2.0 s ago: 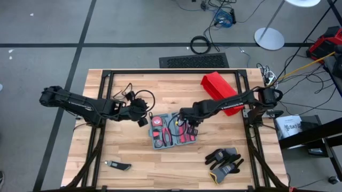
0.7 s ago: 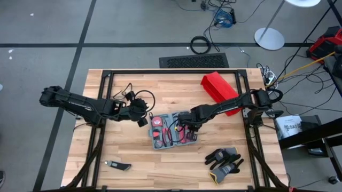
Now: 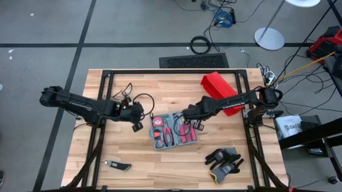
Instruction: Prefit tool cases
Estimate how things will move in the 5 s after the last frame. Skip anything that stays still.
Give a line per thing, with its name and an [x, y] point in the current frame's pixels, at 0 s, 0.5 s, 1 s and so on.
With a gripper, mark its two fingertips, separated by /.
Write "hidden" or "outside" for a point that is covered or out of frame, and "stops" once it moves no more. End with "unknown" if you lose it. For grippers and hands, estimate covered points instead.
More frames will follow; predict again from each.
gray-blue tool case: [174, 130] [174, 130] [174, 130] [174, 131] [174, 131] [174, 130] [175, 129] [161, 132] [153, 134] stops
robot's left gripper: [141, 111]/[143, 113] [145, 123]/[146, 126] [149, 125]/[151, 128] [152, 125]/[153, 127] [152, 124]/[153, 126] [153, 122]/[154, 125] [153, 120]/[155, 123] [162, 119]/[163, 122] [159, 119]/[160, 122] [156, 123]/[157, 126] [158, 123]/[159, 125]
robot's right gripper: [200, 113]/[200, 113] [205, 121]/[205, 121] [201, 124]/[201, 124] [194, 129]/[194, 129] [194, 129]/[194, 129] [194, 129]/[194, 129] [194, 130]/[194, 130] [182, 132]/[182, 132] [182, 126]/[182, 126] [182, 124]/[182, 124] [168, 129]/[168, 129]

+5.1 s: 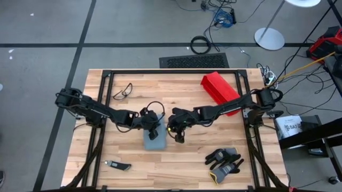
gray-blue tool case: [155, 132] [156, 131] [156, 129] [155, 126] [156, 122] [161, 120] [167, 121] stops
robot's left gripper: [158, 122]/[160, 124] [163, 115]/[165, 117] [165, 108]/[166, 111] [159, 107]/[160, 110] [156, 106]/[157, 109] [148, 104]/[150, 107] [151, 99]/[152, 102] [135, 93]/[136, 97] [116, 75]/[118, 78] [116, 87]/[117, 90] [133, 110]/[133, 113]
robot's right gripper: [167, 130]/[167, 129] [163, 130]/[163, 130] [161, 129]/[161, 129] [161, 129]/[161, 129] [163, 122]/[163, 122] [168, 121]/[168, 121] [167, 117]/[167, 116] [178, 111]/[178, 111] [216, 98]/[216, 97] [234, 102]/[234, 101] [221, 111]/[221, 111]

